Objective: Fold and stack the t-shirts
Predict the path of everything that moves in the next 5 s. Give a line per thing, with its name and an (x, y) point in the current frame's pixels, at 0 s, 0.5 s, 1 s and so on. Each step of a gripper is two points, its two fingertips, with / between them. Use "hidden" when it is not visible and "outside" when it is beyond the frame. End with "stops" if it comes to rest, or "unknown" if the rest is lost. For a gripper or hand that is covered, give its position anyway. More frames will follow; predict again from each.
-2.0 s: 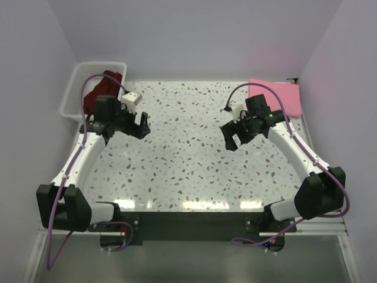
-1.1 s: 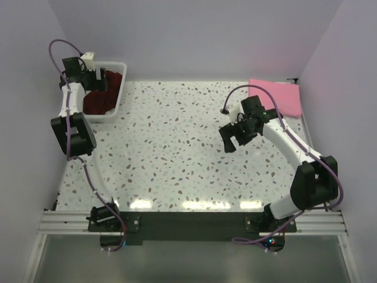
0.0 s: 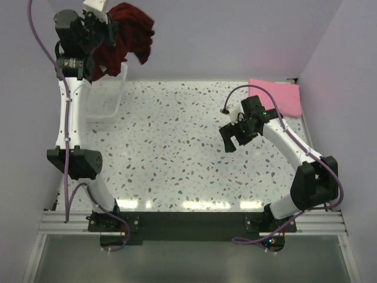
dark red t-shirt: (124, 37) (171, 75) (184, 145) (184, 146) (184, 146) (184, 146) (184, 145) (182, 141) (174, 133) (166, 129) (168, 131)
robot's left gripper: (116, 22)/(118, 23) (129, 69)/(144, 75) (137, 126)/(148, 133) (132, 135)/(141, 140) (131, 134)/(142, 140) (133, 138)/(141, 141) (141, 139)/(142, 139) (135, 113)/(135, 113) (127, 97)/(127, 97) (121, 83)/(121, 83) (126, 91)/(126, 91)
robot's right gripper: (226, 151)/(240, 141) (232, 146)/(248, 137) (225, 155)/(238, 146) (223, 171)/(232, 164) (222, 175)/(227, 170) (222, 175)/(222, 175) (223, 175)/(223, 175) (235, 155)/(235, 155) (246, 120)/(246, 120) (260, 102)/(260, 101) (232, 137)/(238, 131)

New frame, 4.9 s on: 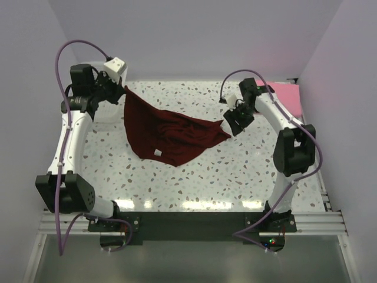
dark red t-shirt: (168, 131) (168, 133) (168, 133) (168, 132) (178, 116) (189, 108) (188, 99) (187, 67) (186, 57) (194, 118) (194, 127)
robot's left gripper: (125, 90)/(125, 90) (127, 93)/(127, 93) (127, 93)/(127, 93) (128, 94)/(128, 94) (103, 77)/(103, 77) (91, 60)/(91, 60) (105, 39)/(105, 39) outside (108, 70)/(108, 70) (141, 170)/(141, 170) (143, 183)/(143, 185)
robot's right gripper: (234, 135)/(240, 129) (223, 137)/(229, 130) (227, 136)/(228, 135) (230, 128)/(230, 128) (258, 87)/(258, 86) (294, 67)/(295, 67) (280, 51)/(280, 50) (287, 1)/(288, 1) (273, 60)/(274, 60) (256, 151)/(257, 150) (261, 176)/(261, 171)

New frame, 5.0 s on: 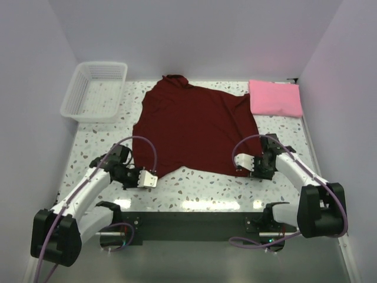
dark red t-shirt: (194, 128) (194, 129) (194, 130) (194, 132) (194, 132) (194, 132) (194, 133) (193, 134) (191, 138) (188, 145) (187, 147)
robot's left gripper: (143, 183)/(143, 186) (155, 163)/(155, 165) (159, 163)/(159, 163) (173, 175)/(173, 175) (183, 179)/(183, 180) (168, 168)/(168, 169) (190, 181)/(190, 183) (152, 151)/(153, 152) (139, 163)/(140, 164) (140, 158)/(141, 160) (137, 165)/(138, 167)
robot's right gripper: (261, 178)/(262, 170) (257, 167)/(260, 158) (256, 168)/(259, 164) (256, 168)/(260, 163) (257, 167)/(261, 162) (257, 164)/(261, 160) (258, 164)/(262, 159) (258, 165)/(262, 160) (260, 168)/(264, 163) (258, 160)/(262, 155) (261, 175)/(264, 171)

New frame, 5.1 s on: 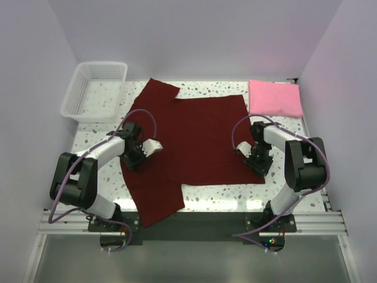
dark red t-shirt: (187, 147) (187, 147) (188, 149) (190, 152) (190, 154) stops
robot's left gripper: (135, 168)/(137, 170) (138, 167)/(139, 170) (138, 163)/(140, 166) (137, 166)/(139, 170) (135, 169)/(137, 172) (138, 155)/(141, 161) (154, 97)/(160, 103) (156, 98)/(162, 103) (156, 99)/(162, 104) (156, 99)/(162, 104) (148, 93)/(155, 96)
robot's right gripper: (261, 179)/(264, 176) (258, 174)/(261, 171) (256, 174)/(258, 171) (263, 186)/(265, 182) (261, 190)/(264, 186) (249, 158)/(255, 150) (241, 107)/(245, 105) (244, 102)/(248, 100) (243, 103)/(249, 101) (244, 104)/(244, 103) (243, 105)/(244, 105)

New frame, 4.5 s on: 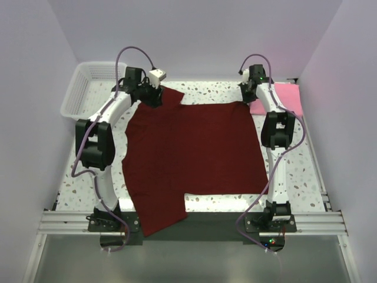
robot's left gripper: (156, 99)/(162, 104) (148, 93)/(155, 96) (141, 92)/(148, 94) (144, 94)/(149, 96) (146, 94)/(151, 96) (145, 95)/(150, 96) (150, 97)/(152, 97) (150, 99)/(150, 99) (149, 91)/(149, 91) (146, 97)/(146, 97) (143, 107)/(143, 107)
robot's right gripper: (244, 104)/(244, 103) (243, 105)/(244, 105) (244, 106)/(244, 106) (244, 106)/(244, 106) (244, 106)/(244, 106) (244, 106)/(244, 106) (244, 105)/(244, 105) (244, 107)/(244, 107) (246, 101)/(246, 101) (251, 101)/(251, 101) (257, 105)/(257, 105)

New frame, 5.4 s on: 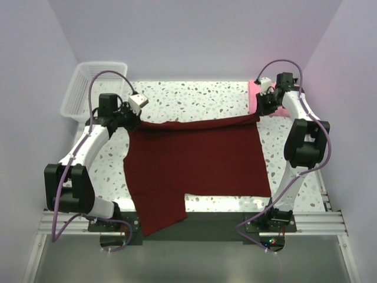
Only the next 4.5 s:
robot's left gripper: (141, 123)/(141, 123) (140, 145)/(140, 145) (139, 142)/(139, 142) (138, 139)/(138, 139) (138, 146)/(139, 148) (138, 128)/(143, 133) (145, 129)/(150, 133) (148, 132)/(152, 136) (153, 134)/(153, 134) (156, 137)/(157, 138)
robot's right gripper: (256, 115)/(256, 115) (255, 132)/(255, 131) (256, 130)/(256, 130) (258, 129)/(258, 128) (257, 133)/(259, 132) (258, 130)/(264, 126) (251, 132)/(256, 128) (253, 141)/(257, 138) stops

